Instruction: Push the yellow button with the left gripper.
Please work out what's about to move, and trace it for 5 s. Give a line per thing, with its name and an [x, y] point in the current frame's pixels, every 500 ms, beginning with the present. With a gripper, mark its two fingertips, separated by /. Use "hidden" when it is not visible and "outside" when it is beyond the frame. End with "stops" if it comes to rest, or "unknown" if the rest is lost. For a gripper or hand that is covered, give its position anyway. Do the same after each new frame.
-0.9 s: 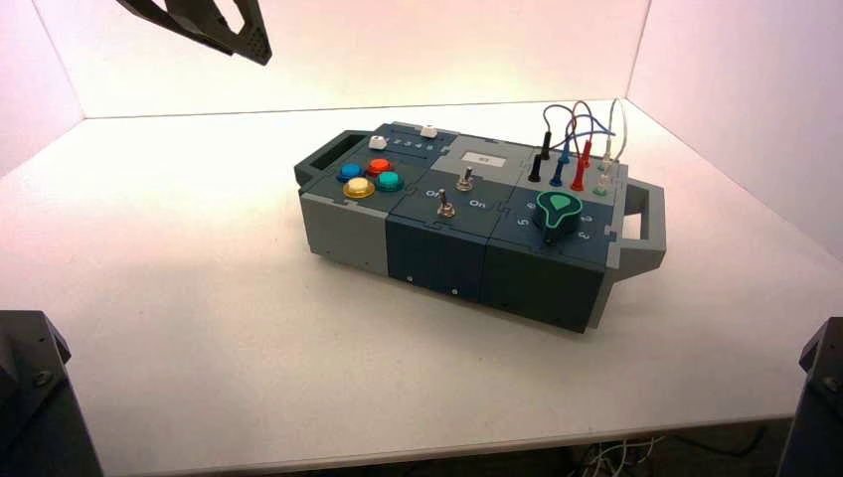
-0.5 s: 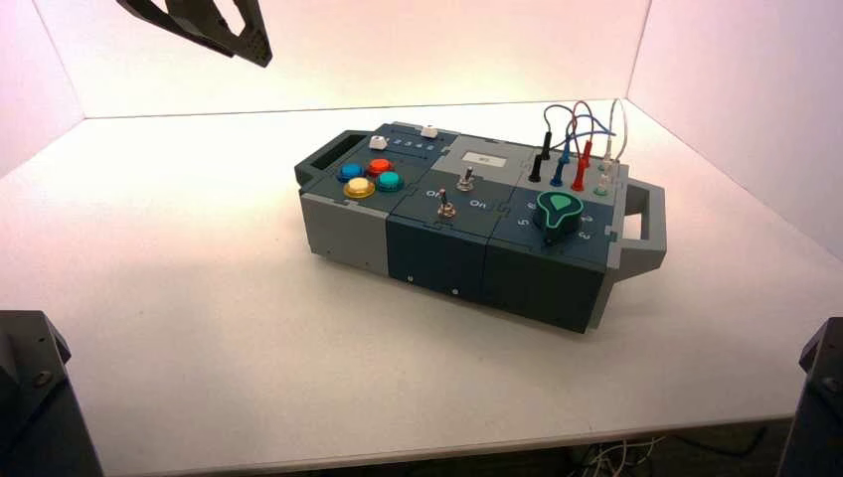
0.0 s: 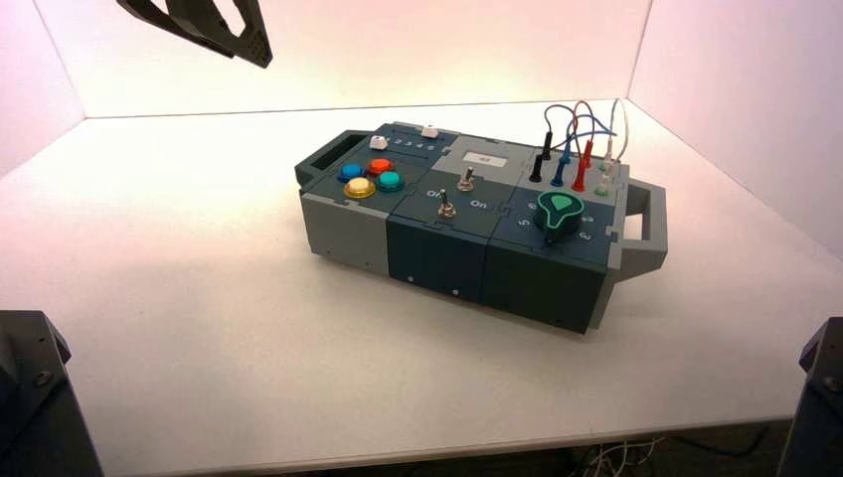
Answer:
robot's left gripper: [195, 37]/[275, 64] [197, 45]/[276, 72] [198, 46]/[276, 73] [199, 42]/[276, 66] [170, 15]/[251, 26] [230, 33]/[231, 33] [310, 113]/[310, 113] [335, 141]/[335, 142] [352, 170]/[352, 170] [359, 171]/[360, 171] [362, 186]/[362, 186]
robot's right gripper: outside outside [784, 28]/outside outside outside outside outside outside outside outside outside

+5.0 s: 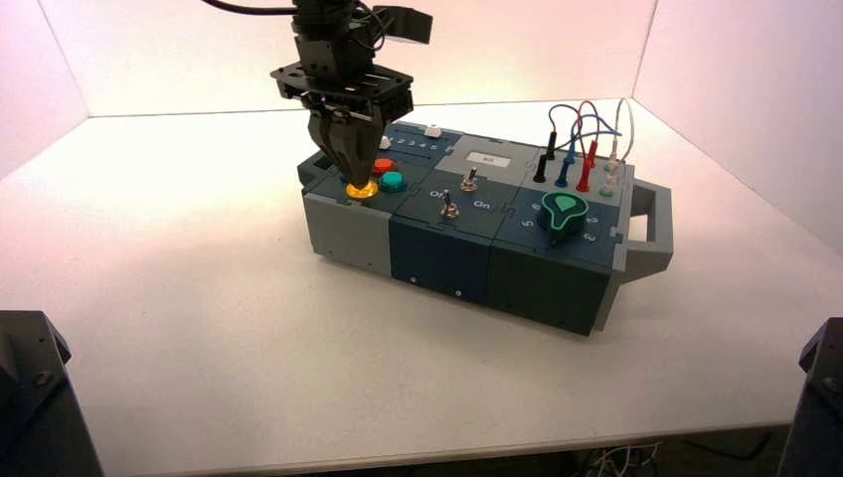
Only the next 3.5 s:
robot's left gripper: [362, 186]/[362, 186] [365, 185]/[365, 185] [365, 184]/[365, 184] [369, 109]/[369, 109] outside/[348, 2] [241, 33]/[312, 47] [246, 52]/[315, 69] [233, 44]/[303, 60]
robot's right gripper: outside outside outside outside outside [677, 6]/outside [678, 16]/[735, 8] [679, 16]/[736, 8]

